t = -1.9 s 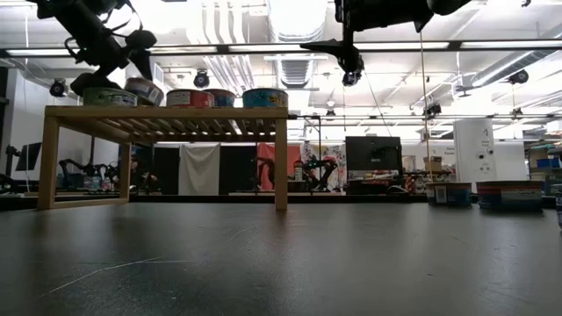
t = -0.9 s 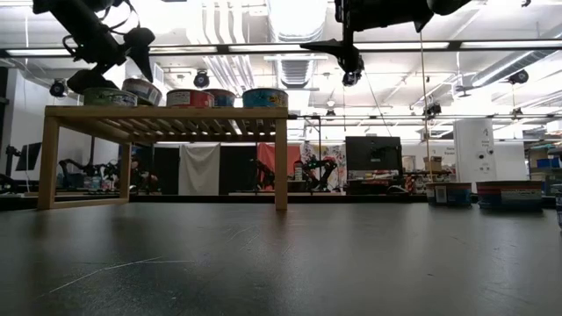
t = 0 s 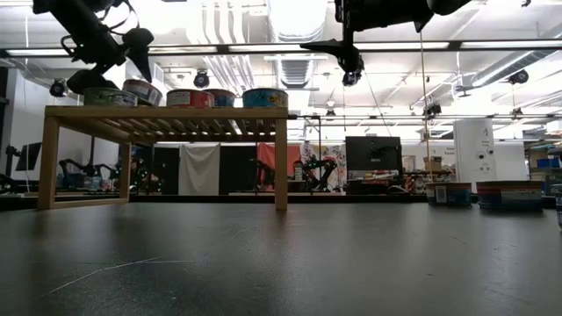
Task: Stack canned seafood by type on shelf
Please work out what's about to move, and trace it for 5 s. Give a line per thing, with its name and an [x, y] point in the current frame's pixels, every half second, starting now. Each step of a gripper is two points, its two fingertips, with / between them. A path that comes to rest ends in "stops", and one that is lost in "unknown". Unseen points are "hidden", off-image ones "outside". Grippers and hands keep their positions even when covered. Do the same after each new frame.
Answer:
left gripper: [120, 91]/[151, 83] [121, 91]/[152, 83] [122, 91]/[153, 83] [123, 91]/[153, 83] [124, 91]/[153, 83] [124, 91]/[153, 83] [122, 91]/[154, 83] [120, 91]/[155, 83] [117, 93]/[154, 84] [113, 94]/[152, 88] [120, 70]/[153, 67]

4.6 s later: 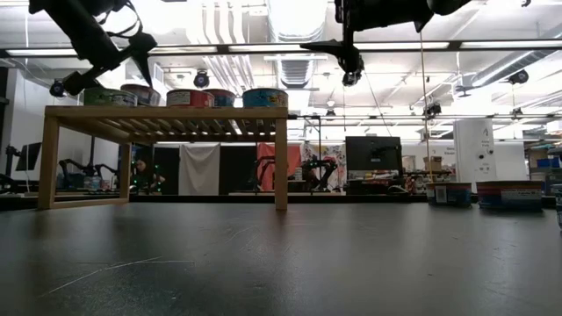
left gripper: [112, 95]/[152, 90] [122, 64]/[153, 61] [132, 33]/[154, 33] [138, 13]/[154, 14] [126, 33]/[149, 29] [113, 53]/[145, 44] [126, 41]/[156, 26] [149, 23]/[173, 6] [162, 21]/[181, 9] outside outside
right gripper: [299, 45]/[300, 47] [301, 42]/[302, 45] [303, 39]/[303, 42] [319, 45]/[319, 47] [393, 85]/[388, 85] [468, 125]/[457, 123] [497, 137]/[488, 136] [516, 115]/[511, 113] [547, 89]/[543, 86] outside outside

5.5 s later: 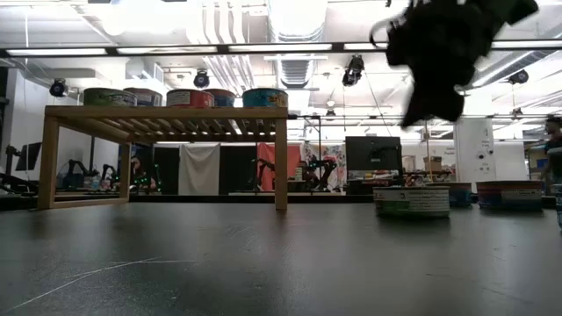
green can with white label: [412, 202] [412, 202] [379, 203] [341, 204] [303, 205] stops
left gripper: outside outside outside outside [180, 54]/[184, 47] [199, 104]/[204, 96] [238, 123]/[243, 116] [282, 145]/[286, 137] [306, 143]/[310, 135] [301, 153]/[304, 146] [291, 167]/[294, 160]
right gripper: [402, 127]/[407, 126] [463, 168]/[458, 166] [441, 171]/[435, 169] [408, 167]/[404, 164] [375, 163]/[372, 159] [339, 152]/[343, 157] [323, 132]/[335, 151] [343, 153]/[364, 176] [344, 167]/[365, 190] [327, 176]/[354, 206] [321, 185]/[352, 216]

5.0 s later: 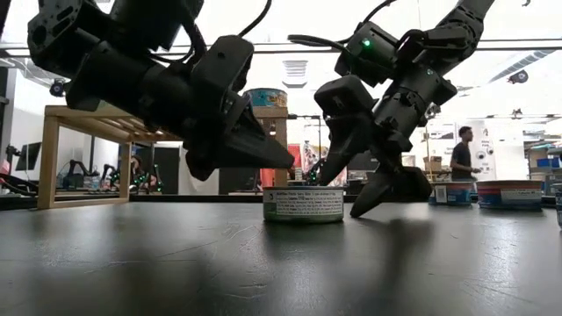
green can with white label: [303, 205] [303, 205] [300, 203] [296, 198] [295, 193] [297, 189] [299, 183] [300, 182] [301, 182] [312, 135] [323, 88]
left gripper: [291, 167]/[294, 160] [280, 178]/[284, 171] [273, 186]/[277, 180] [269, 187]/[273, 180] [266, 189]/[271, 182] [271, 191]/[275, 184] [272, 194]/[276, 188] [273, 194]/[277, 188] [274, 193]/[278, 187] [268, 129]/[272, 122] [261, 65]/[265, 58]
right gripper: [321, 185]/[352, 216] [318, 183]/[349, 216] [312, 174]/[343, 213] [300, 157]/[331, 206] [296, 153]/[325, 202] [291, 146]/[321, 195] [286, 139]/[316, 185] [287, 153]/[312, 185] [288, 171]/[309, 188] [301, 124]/[317, 141] [314, 78]/[324, 94]

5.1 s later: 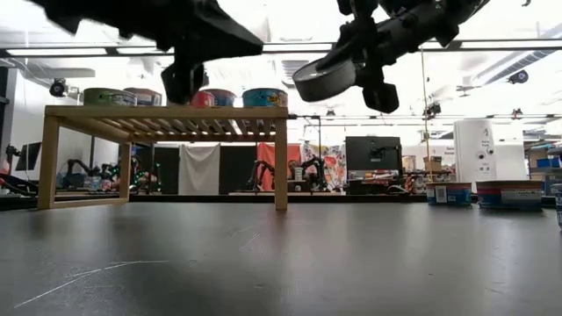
green can with white label: [325, 79] [322, 70] [328, 81] [308, 93] [304, 98] [306, 88] [315, 86] stops
red can: [191, 99] [191, 99] [191, 99] [191, 99] [191, 99] [191, 99] [191, 99] [190, 99] [182, 98] [178, 97] [176, 99]
teal can with yellow print: [265, 99] [265, 99] [265, 99] [260, 99] [255, 99] stops
left gripper: [260, 53]/[263, 45] [229, 28]/[234, 23] outside [199, 9]/[202, 4] [207, 13]/[211, 8] [224, 46]/[228, 42] [199, 77]/[203, 74] [183, 92]/[187, 90] [171, 91]/[175, 89] [174, 74]/[178, 71] [173, 77]/[177, 74]
right gripper: [316, 68]/[326, 85] [313, 58]/[318, 77] [321, 71]/[323, 90] [311, 82]/[308, 102] [307, 86]/[304, 106] [309, 76]/[307, 97] [316, 74]/[315, 95] stops

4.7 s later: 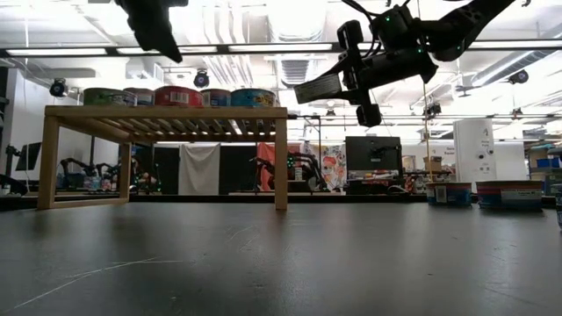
green can with white label: [318, 89] [318, 89] [318, 89] [318, 89] [318, 89] [319, 90] [319, 90] [319, 90] [313, 79] [302, 81] [281, 75]
red can: [178, 97] [174, 101] [165, 101] [159, 101] stops
teal can with yellow print: [253, 99] [253, 99] [253, 99] [253, 99] [253, 99] [252, 99] [239, 99] [215, 99] [211, 99] stops
left gripper: [178, 62]/[182, 60] [169, 86]/[174, 84] [160, 90]/[165, 88] [188, 58]/[193, 54] [219, 55]/[223, 51] [234, 82]/[239, 79] [227, 93]/[231, 90] [202, 93]/[207, 90] [207, 74]/[212, 71] [215, 26]/[219, 22] [217, 14]/[220, 9]
right gripper: [317, 77]/[319, 97] [317, 77]/[319, 97] [317, 77]/[319, 97] [317, 77]/[319, 97] [317, 78]/[319, 98] [318, 79]/[319, 99] [318, 79]/[320, 99] [318, 79]/[320, 99] [314, 67]/[313, 88] [306, 70]/[302, 89] [285, 64]/[281, 84]

